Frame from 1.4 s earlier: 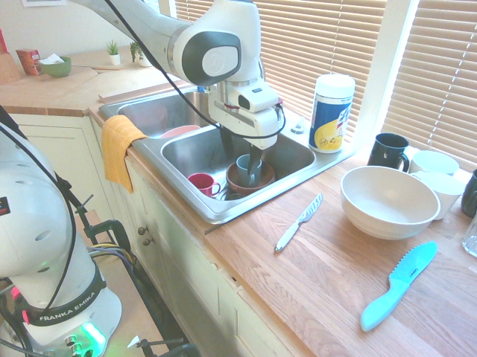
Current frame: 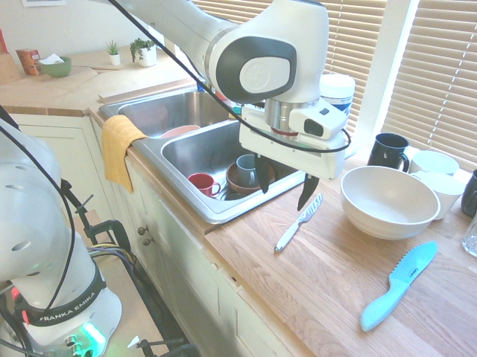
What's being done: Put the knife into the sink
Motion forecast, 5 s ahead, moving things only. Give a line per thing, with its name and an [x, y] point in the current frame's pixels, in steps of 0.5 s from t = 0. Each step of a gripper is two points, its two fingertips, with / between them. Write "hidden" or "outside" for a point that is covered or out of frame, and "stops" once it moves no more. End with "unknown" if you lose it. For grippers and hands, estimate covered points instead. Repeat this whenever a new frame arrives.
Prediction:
silver table knife: [300, 222] [300, 222] [300, 222] [300, 222] [300, 222] [300, 223] [300, 224] [296, 206] [282, 176] [258, 157] [258, 162]
black two-finger robot gripper: [265, 193]/[299, 210] [267, 210]/[300, 228] [269, 225]/[301, 243] [272, 228]/[302, 245] [277, 231]/[297, 243] [283, 233]/[292, 239] [283, 234]/[290, 239] [280, 215]/[286, 220] [265, 182]/[271, 187] [239, 164]/[243, 169] [240, 167]/[244, 172]

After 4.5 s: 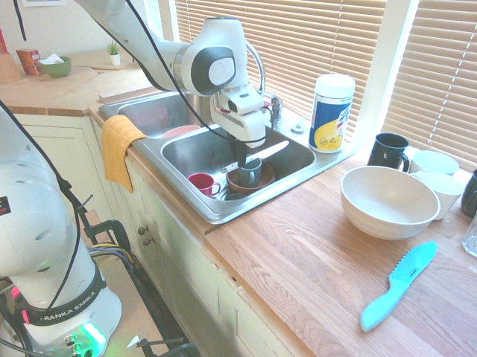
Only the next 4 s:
silver table knife: [256, 156] [258, 162] [259, 168] [261, 174] [262, 181] [263, 185] hidden hidden hidden
black two-finger robot gripper: [237, 163]/[241, 167] [240, 168]/[244, 172] [243, 173]/[247, 177] [244, 180]/[248, 184] [245, 186]/[249, 191] [244, 190]/[251, 197] [240, 188]/[254, 202] [245, 168]/[259, 182] [247, 155]/[262, 170]

